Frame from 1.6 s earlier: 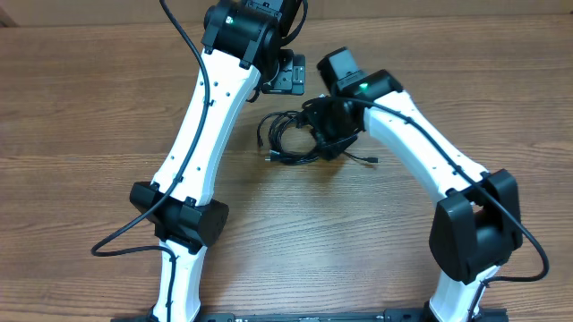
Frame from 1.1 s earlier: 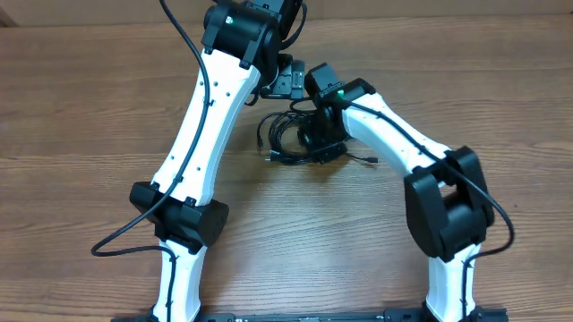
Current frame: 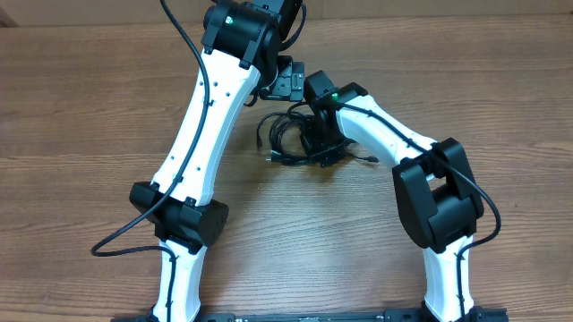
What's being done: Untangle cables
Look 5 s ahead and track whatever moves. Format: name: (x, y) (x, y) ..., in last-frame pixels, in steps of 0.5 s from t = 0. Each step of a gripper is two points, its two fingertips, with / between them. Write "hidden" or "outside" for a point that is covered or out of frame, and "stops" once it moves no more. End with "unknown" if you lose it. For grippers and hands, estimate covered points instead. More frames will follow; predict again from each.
tangled black cable bundle: (303, 139) (301, 137) (302, 141) (304, 148) (304, 148) (304, 150) (305, 152) (306, 152) (308, 151) (307, 152) (304, 147)
robot's left gripper: (240, 91)/(290, 93) (241, 87)/(291, 91) (228, 79)/(277, 82) (232, 76)/(281, 79) (232, 79)/(280, 82) (230, 83)/(279, 86) (230, 83)/(279, 86) (231, 84)/(279, 87) (235, 92)/(281, 95) stops
robot's right gripper: (311, 158)/(312, 161) (306, 163)/(306, 163) (323, 103)/(323, 103) (312, 113)/(345, 105) (313, 150)/(322, 152) (313, 154)/(326, 160) (310, 154)/(332, 163) (295, 142)/(332, 156) (320, 142)/(339, 152) (325, 148)/(347, 160) (335, 156)/(335, 156)

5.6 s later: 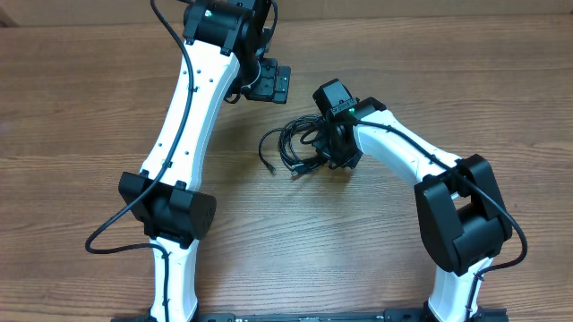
tangled black cable bundle: (303, 144) (303, 144) (304, 144) (304, 144) (318, 136) (333, 128) (350, 119) (359, 116) (364, 123) (367, 131) (369, 137)
robot's left gripper: (234, 95)/(281, 98) (234, 95)/(281, 98) (234, 96)/(280, 99) (235, 93)/(281, 98) (280, 73)/(320, 79) (286, 77)/(324, 84) (289, 94)/(325, 98) (317, 111)/(349, 100) (343, 126)/(375, 115) (253, 121)/(282, 101) (253, 103)/(287, 89)
robot's right gripper: (326, 152)/(335, 157) (327, 152)/(335, 156) (329, 156)/(334, 158) (332, 154)/(332, 154) (336, 107)/(336, 107) (345, 101)/(345, 101) (351, 95)/(351, 95) (364, 86)/(365, 86) (363, 88)/(363, 88) (414, 109)/(415, 109) (340, 112)/(386, 122)

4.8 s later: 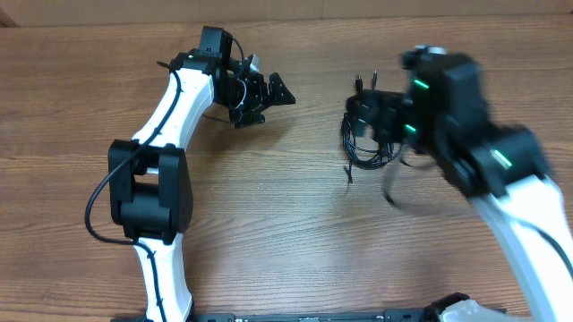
tangled black cable bundle: (369, 137) (369, 137) (369, 137) (366, 142) (354, 132) (345, 120) (356, 131) (358, 132) (360, 132) (333, 132) (298, 132)
robot's left gripper: (265, 117)/(294, 99) (224, 90)/(267, 80) (238, 105)/(284, 99) (233, 113)/(279, 107) (234, 130)/(279, 127) (268, 127)/(303, 135) (302, 100)/(334, 117) (301, 85)/(340, 103) (310, 80)/(347, 92) (329, 84)/(356, 86) (226, 75)/(232, 73)
robot's right gripper: (350, 106)/(399, 109) (352, 112)/(390, 130) (331, 127)/(362, 139) (334, 139)/(353, 145) (332, 146)/(333, 146) (341, 122)/(341, 122) (344, 130)/(344, 130) (347, 136)/(347, 135) (345, 135)/(345, 135) (338, 158)/(338, 158) (337, 159)/(337, 159)

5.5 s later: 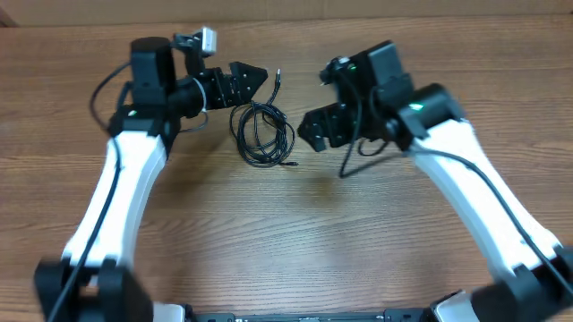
tangled black cable bundle: (263, 132) (263, 132) (263, 132) (262, 132) (270, 126) (279, 122) (293, 124) (297, 125) (301, 126) stops
robot's left gripper: (236, 79)/(265, 74) (178, 122)/(223, 113) (169, 158)/(217, 148) (165, 159)/(214, 149) (166, 158)/(215, 149) (227, 144)/(258, 141) (246, 135)/(270, 130) (215, 116)/(258, 114) (219, 111)/(265, 110) (227, 101)/(273, 100) (237, 101)/(282, 100)
robot's right gripper: (300, 134)/(335, 120) (238, 124)/(266, 105) (249, 121)/(270, 108) (255, 131)/(270, 121) (267, 133)/(267, 133) (293, 106)/(293, 105) (302, 107)/(302, 107) (306, 107)/(306, 107) (306, 110)/(307, 110) stops

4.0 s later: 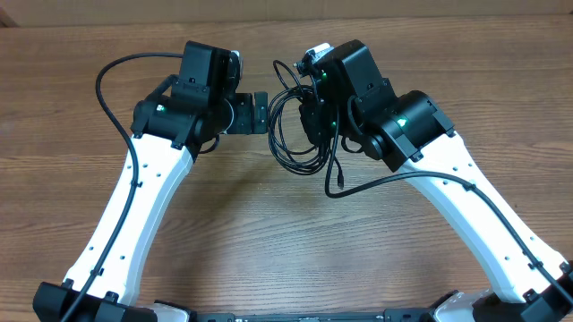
tangled black cable bundle: (301, 126) (302, 127) (303, 129) (303, 130) (303, 131) (302, 132) (299, 135) (301, 134) (308, 128) (315, 140) (318, 150)
robot's left gripper: (219, 110)/(265, 109) (228, 101)/(274, 99) (238, 101)/(283, 100) (240, 102)/(285, 101) (241, 96)/(287, 95) (237, 105)/(283, 103) (238, 121)/(255, 121) (179, 136)/(179, 136) (136, 142)/(136, 142) (118, 132)/(169, 116) (178, 107)/(227, 103)
robot's right gripper: (306, 110)/(307, 110) (307, 111)/(307, 111) (308, 112)/(308, 111) (308, 112)/(308, 112) (307, 112)/(307, 112) (309, 115)/(309, 115) (310, 116)/(310, 116) (326, 100)/(326, 100) (347, 109)/(347, 109) (325, 116)/(362, 112) (268, 147)/(306, 139)

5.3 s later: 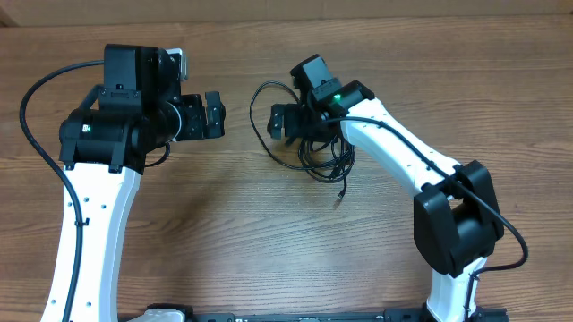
tangled black cable bundle: (318, 150) (318, 149) (308, 119) (311, 92) (311, 93) (282, 100) (216, 120) (151, 140) (183, 142) (284, 136) (283, 158)
robot's left gripper: (174, 116)/(223, 111) (171, 121)/(221, 117) (201, 118)/(244, 117) (265, 102)/(289, 104) (269, 101)/(298, 102) (291, 94)/(298, 95) (229, 122)/(229, 122) (114, 124)/(114, 124) (217, 93)/(218, 93) (256, 103)/(257, 103) (267, 113)/(286, 113)
robot's right gripper: (272, 129)/(311, 132) (294, 141)/(299, 142) (282, 99)/(282, 99) (292, 92)/(292, 92) (310, 73)/(310, 73) (300, 86)/(300, 86) (346, 78)/(346, 78) (490, 67)/(490, 67) (425, 76)/(425, 76) (350, 111)/(381, 109) (326, 125)/(355, 120)

